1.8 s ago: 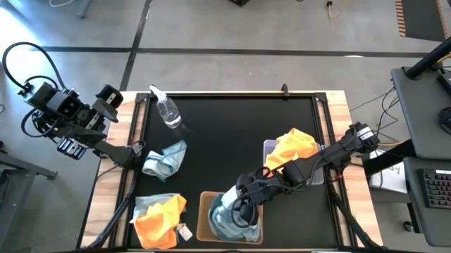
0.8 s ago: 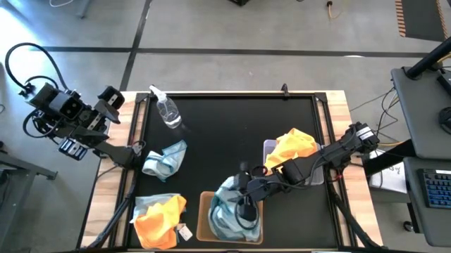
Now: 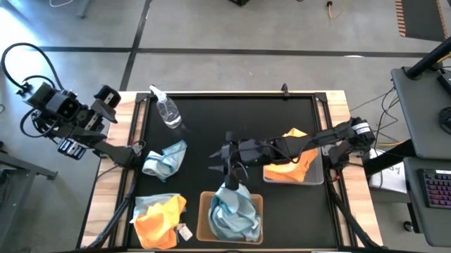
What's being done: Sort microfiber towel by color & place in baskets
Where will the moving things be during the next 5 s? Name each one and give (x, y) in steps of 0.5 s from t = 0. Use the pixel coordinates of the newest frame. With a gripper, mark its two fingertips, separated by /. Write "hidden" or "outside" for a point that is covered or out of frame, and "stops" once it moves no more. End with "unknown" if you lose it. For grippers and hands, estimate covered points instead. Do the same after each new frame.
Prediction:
robot's left gripper: (115, 123)/(107, 136) (112, 121)/(106, 135) (116, 112)/(112, 126) (143, 116)/(141, 127) (152, 137)/(152, 144) (153, 146)/(155, 152) (154, 156)/(154, 164) (157, 157)/(156, 165) (164, 161)/(163, 169) (163, 162)/(162, 169) (169, 158)/(171, 166)
robot's right gripper: (210, 167)/(210, 158) (208, 142)/(210, 134) (204, 137)/(205, 130) (225, 137)/(226, 131) (242, 142)/(244, 136) (246, 145)/(248, 140) (251, 146)/(253, 141) stops

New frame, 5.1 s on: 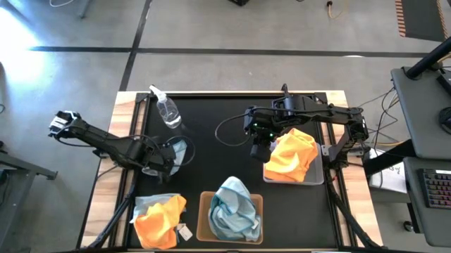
light blue microfiber towel: (165, 161) (165, 161) (165, 161) (165, 161) (166, 161) (168, 164) (170, 166) (178, 167) (191, 167) (204, 170) (220, 185)
robot's left gripper: (169, 157)/(171, 165) (164, 156)/(168, 162) (167, 157)/(171, 163) (177, 159)/(178, 167) (177, 161)/(178, 168) (178, 164)/(179, 167) (183, 169)/(183, 169) (187, 165)/(187, 165) (191, 158)/(191, 158) (197, 151)/(197, 151) (216, 169)/(216, 169)
robot's right gripper: (254, 146)/(256, 142) (255, 149)/(256, 144) (258, 149)/(258, 145) (261, 149)/(261, 146) (262, 149)/(262, 146) (262, 149)/(262, 146) (262, 149)/(262, 146) (261, 149)/(262, 146) (260, 150)/(260, 147) (255, 151)/(255, 148) (268, 150)/(268, 147)

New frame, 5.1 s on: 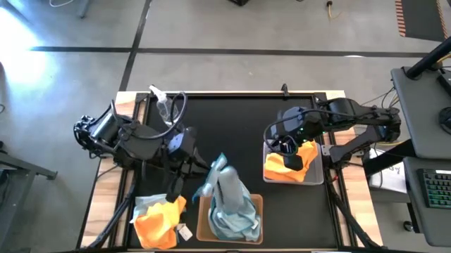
light blue microfiber towel: (223, 188) (225, 206) (227, 210) (226, 211) (224, 215) (223, 219) stops
robot's left gripper: (215, 173)/(215, 173) (215, 203)/(215, 203) (216, 216)/(216, 216) (216, 215)/(216, 216) (216, 209)/(214, 218) (208, 193)/(208, 201) (200, 197)/(201, 204) (202, 209)/(203, 216) (197, 202)/(198, 210) (181, 194)/(182, 202) (161, 200)/(162, 207)
robot's right gripper: (270, 151)/(269, 148) (273, 154)/(273, 151) (272, 154)/(272, 151) (273, 156)/(273, 152) (274, 158)/(273, 154) (276, 158)/(275, 154) (276, 157)/(275, 154) (279, 158)/(279, 154) stops

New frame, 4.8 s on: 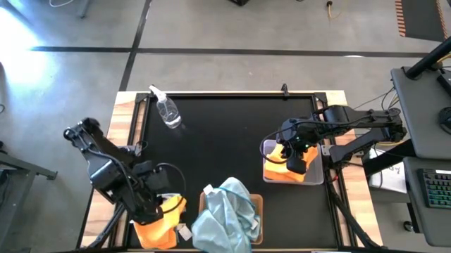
orange microfiber towel: (159, 223) (159, 223) (159, 223) (159, 223) (159, 223) (160, 223) (161, 223) (161, 224) (161, 226) (165, 231) (168, 235)
robot's left gripper: (165, 193)/(167, 199) (154, 205)/(154, 212) (156, 212)/(155, 219) (158, 214)/(157, 220) (158, 212)/(158, 218) (161, 215)/(161, 221) (162, 216)/(163, 221) (163, 216)/(164, 221) (163, 219)/(163, 219) (165, 234)/(165, 234) (165, 240)/(165, 240)

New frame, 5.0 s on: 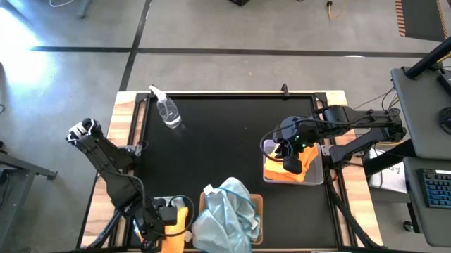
orange microfiber towel: (168, 235) (176, 231) (189, 220) (195, 196) (199, 167) (201, 149) (203, 148) (202, 147) stops
robot's left gripper: (165, 240)/(165, 240) (168, 234)/(168, 234) (182, 222)/(182, 222) (188, 191)/(188, 191) (187, 155)/(187, 155) (192, 145)/(192, 145) (192, 144)/(192, 144) (192, 145)/(192, 145) (192, 145)/(192, 145) (192, 140)/(192, 140) (193, 136)/(193, 136)
robot's right gripper: (275, 157)/(275, 154) (275, 157)/(276, 154) (275, 157)/(275, 154) (270, 157)/(270, 154) (252, 153)/(252, 150) (226, 150)/(225, 146) (216, 148)/(215, 144) (217, 151)/(215, 140) (215, 139)/(215, 125) (214, 136)/(216, 121) (214, 136)/(215, 121)

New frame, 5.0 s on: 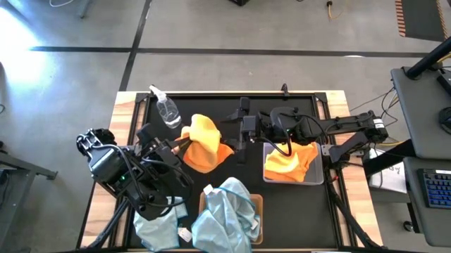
orange microfiber towel: (204, 144) (204, 144) (204, 144) (204, 143) (207, 146) (210, 147) (234, 139) (262, 144) (279, 149) (280, 151) (280, 154)
robot's left gripper: (193, 136)/(193, 136) (193, 136)/(193, 136) (193, 136)/(193, 136) (193, 136)/(193, 136) (190, 132)/(196, 140) stops
robot's right gripper: (214, 136)/(215, 121) (214, 134)/(215, 126) (215, 130)/(215, 130) (215, 130)/(215, 130) (215, 130)/(215, 130) (216, 129)/(216, 129) (230, 121)/(230, 121) (252, 130)/(252, 130) (282, 134)/(282, 134) (296, 142)/(296, 142) (298, 149)/(298, 148)

